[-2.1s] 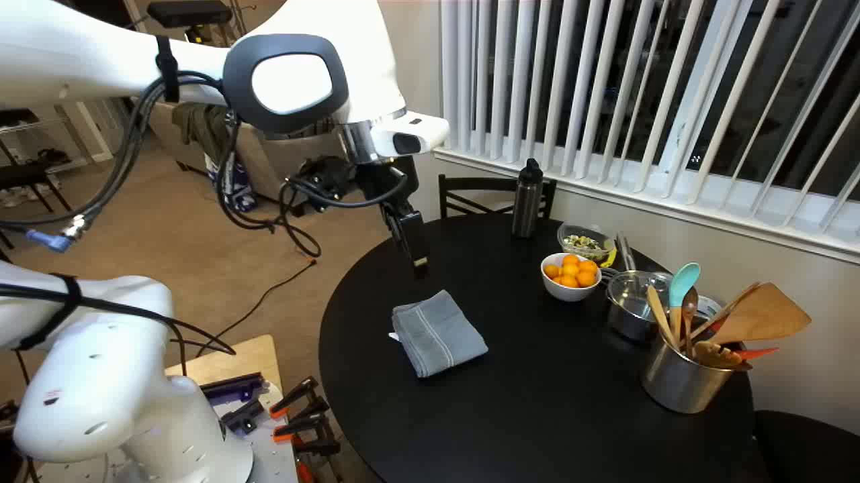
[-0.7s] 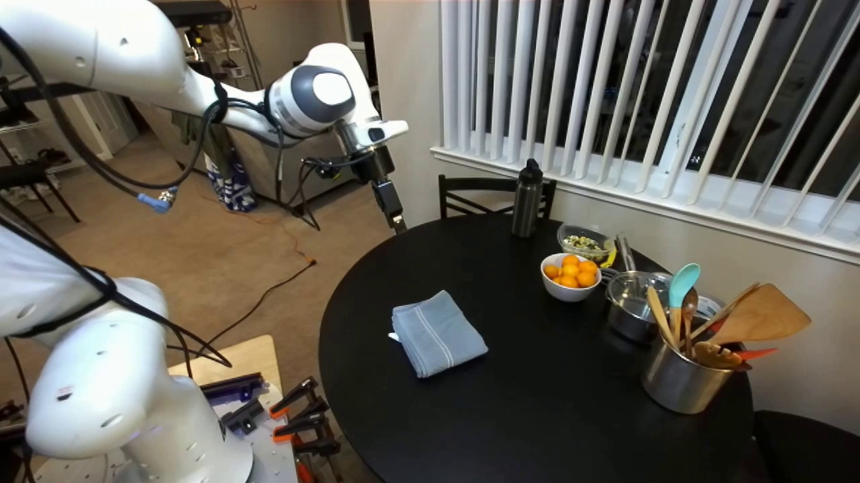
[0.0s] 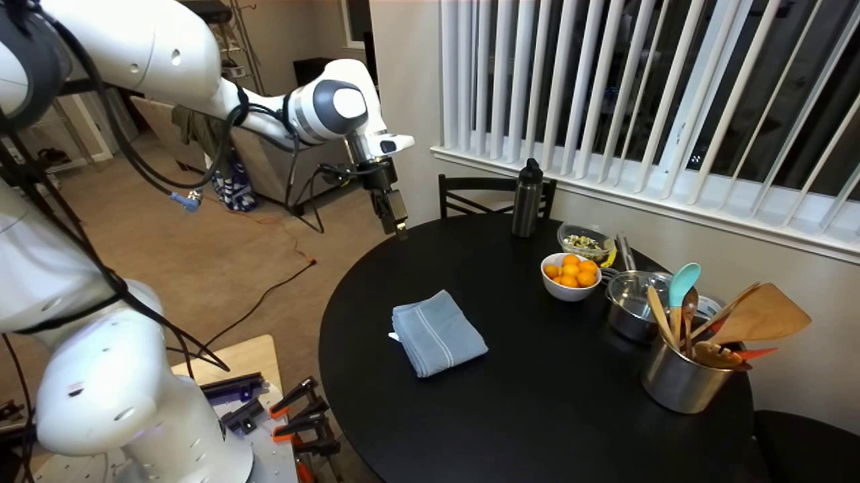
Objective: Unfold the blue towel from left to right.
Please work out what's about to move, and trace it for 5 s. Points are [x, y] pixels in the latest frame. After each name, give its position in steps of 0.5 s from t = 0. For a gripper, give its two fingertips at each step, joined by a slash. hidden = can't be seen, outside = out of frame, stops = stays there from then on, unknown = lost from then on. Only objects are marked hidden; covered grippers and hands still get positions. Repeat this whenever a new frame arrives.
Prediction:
gripper: [404, 239]/[392, 233] [384, 256]/[374, 254] [384, 292]/[376, 292] [398, 298]/[391, 300] [414, 299]/[407, 302] [425, 304]/[417, 308] [425, 311]/[422, 313] [425, 311]/[424, 311] [432, 304]/[431, 304] [438, 301]/[436, 301] [423, 304]/[421, 304]

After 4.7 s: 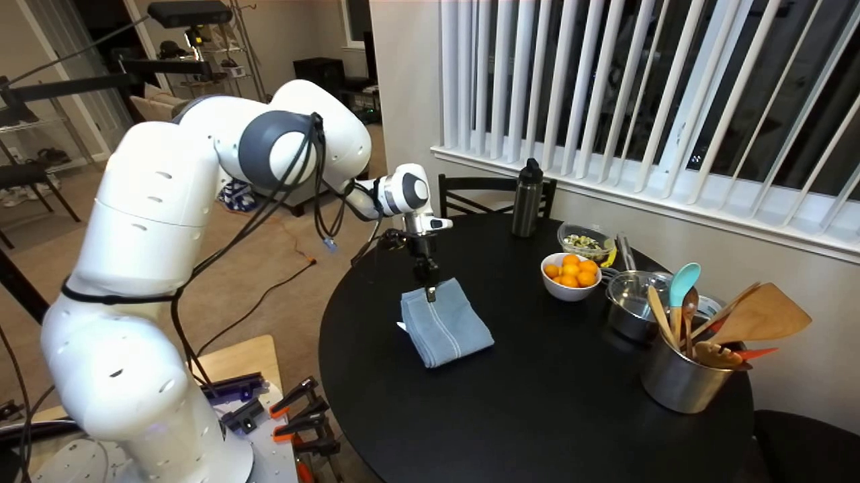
gripper: [433, 301]/[431, 301] [422, 305]/[417, 305] [426, 300]/[412, 299] [429, 296]/[412, 295] [428, 299]/[420, 298] [426, 298]/[424, 298] [427, 294]/[425, 294] [424, 294]/[422, 294] [415, 299]/[413, 298] stops

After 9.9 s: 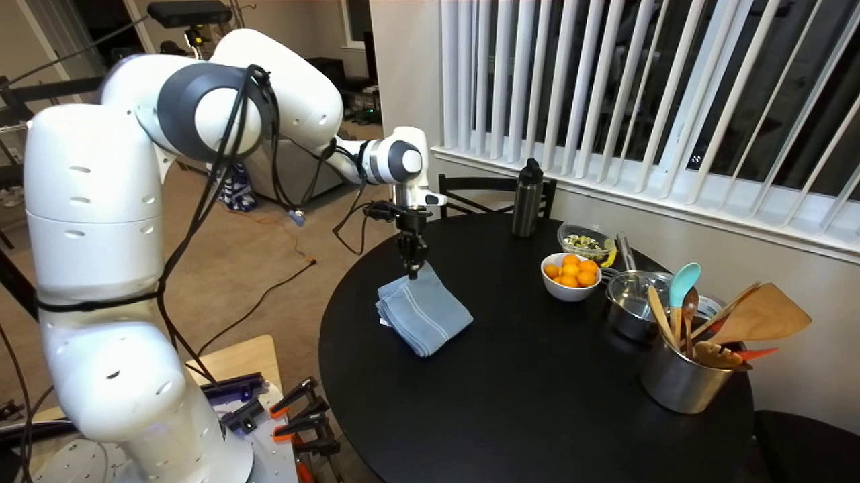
blue towel: [423, 311] [426, 317] [428, 324] [431, 326] [435, 325] [439, 326] [443, 331] [447, 337] stops
gripper: [414, 278]/[413, 278] [424, 280]/[424, 280] [435, 304]/[435, 303] [445, 340]/[444, 340] [464, 326]/[463, 326] [481, 317]/[480, 317] [498, 332]/[496, 332] [493, 345]/[491, 344] [489, 359]/[487, 358] [496, 355]/[494, 353] [498, 359]/[496, 358]

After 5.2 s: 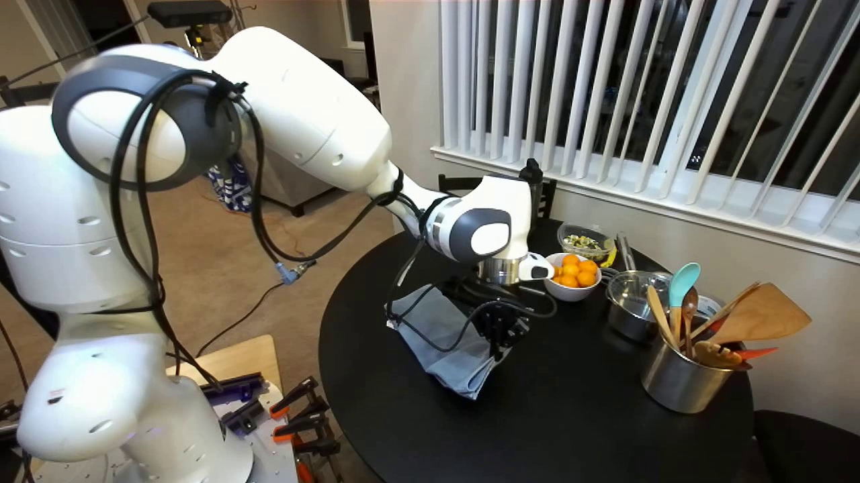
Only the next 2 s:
blue towel: [447, 339] [456, 351] [472, 370] stops
gripper: [498, 359]/[496, 358] [511, 367]/[508, 366] [533, 366]/[515, 358] [541, 336]/[505, 324] [518, 298]/[485, 279]

